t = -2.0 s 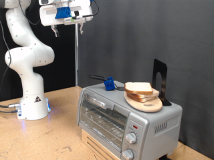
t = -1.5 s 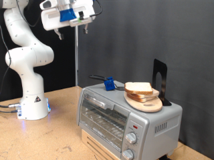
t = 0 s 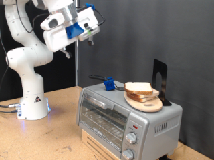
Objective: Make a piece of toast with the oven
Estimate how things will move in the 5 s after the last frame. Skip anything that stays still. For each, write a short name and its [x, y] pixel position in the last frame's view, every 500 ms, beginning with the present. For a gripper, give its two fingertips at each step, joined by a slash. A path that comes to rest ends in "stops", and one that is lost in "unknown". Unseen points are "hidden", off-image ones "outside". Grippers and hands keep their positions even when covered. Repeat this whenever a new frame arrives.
glass toaster oven door: [102, 119] [102, 119] [102, 119] [102, 119] [102, 119] [102, 119] [102, 119] [102, 119] [101, 119] [100, 120] [97, 122]
gripper: [72, 56]/[88, 47] [67, 61]/[83, 53] [66, 71]/[83, 63] [67, 78]/[84, 70] [70, 86]/[85, 77] [71, 97]/[85, 89] [72, 100]/[86, 93] [75, 103]/[89, 95] [76, 104]/[91, 96] [71, 107]/[87, 100] [64, 114]/[81, 108]

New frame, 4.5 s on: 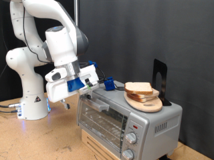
glass toaster oven door: [100, 120] [97, 122] [95, 124] [91, 128] [89, 132] [86, 137] [85, 142] [84, 148] stops
gripper: [71, 107]/[87, 100] [64, 114]/[81, 108] [59, 118]/[77, 112] [53, 119]/[71, 113] [48, 123]/[67, 117] [42, 131]/[62, 127] [37, 138]/[58, 136] [38, 149]/[59, 149] [46, 155]/[66, 153] [50, 148]/[69, 143] [48, 139]/[67, 132]

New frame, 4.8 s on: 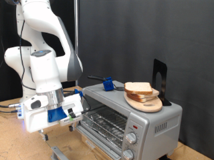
gripper: [50, 138]/[68, 132] [38, 138]/[57, 130] [27, 122]/[46, 112] [24, 114]/[44, 104] [43, 89]/[57, 75] [53, 74]/[62, 61] [62, 66]/[68, 53] [68, 52]/[72, 41] [73, 47]/[76, 37] [88, 43]/[87, 38] [97, 42]/[96, 39]

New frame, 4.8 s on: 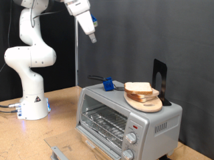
gripper: [94, 41]/[92, 38] [102, 45]/[101, 41] [105, 49]/[105, 46] [106, 52]/[106, 48] [105, 55]/[105, 52] [105, 58]/[105, 55] [104, 65]/[105, 62] [104, 71]/[104, 68] [103, 75]/[103, 72] [105, 80]/[106, 76] [108, 83]/[107, 79]

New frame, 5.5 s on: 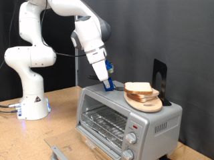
black spatula with blue grip block: [110, 84] [110, 84] [110, 84] [110, 84] [109, 76] [109, 69] [102, 69] [95, 70] [90, 74] [85, 78] [82, 81]
gripper: [108, 86]/[108, 82] [107, 87]/[107, 83] [107, 87]/[107, 83] [107, 86]/[108, 84] [107, 79]/[107, 77] [105, 71]/[105, 69] [97, 69]/[99, 66] [87, 73]/[89, 70] [80, 74]/[81, 71] [76, 79]/[78, 76] [75, 84]/[77, 81]

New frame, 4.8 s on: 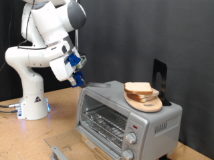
black spatula with blue grip block: [83, 80] [82, 83] [85, 84] [90, 83] [96, 83] [101, 81] [103, 78] [104, 77] [106, 77] [108, 78] [110, 80]
slice of bread: [138, 88] [138, 88] [138, 88] [138, 88] [138, 88] [138, 88] [140, 87] [141, 86] [143, 87] [145, 89] [147, 90]
gripper: [76, 83]/[78, 80] [75, 86]/[77, 83] [78, 87]/[80, 84] [84, 87]/[86, 83] [89, 86]/[91, 83] [94, 84]/[96, 81] [97, 81]/[99, 78] [98, 80]/[99, 77] [100, 80]/[101, 76] [101, 82]/[103, 79] [104, 83]/[106, 80]

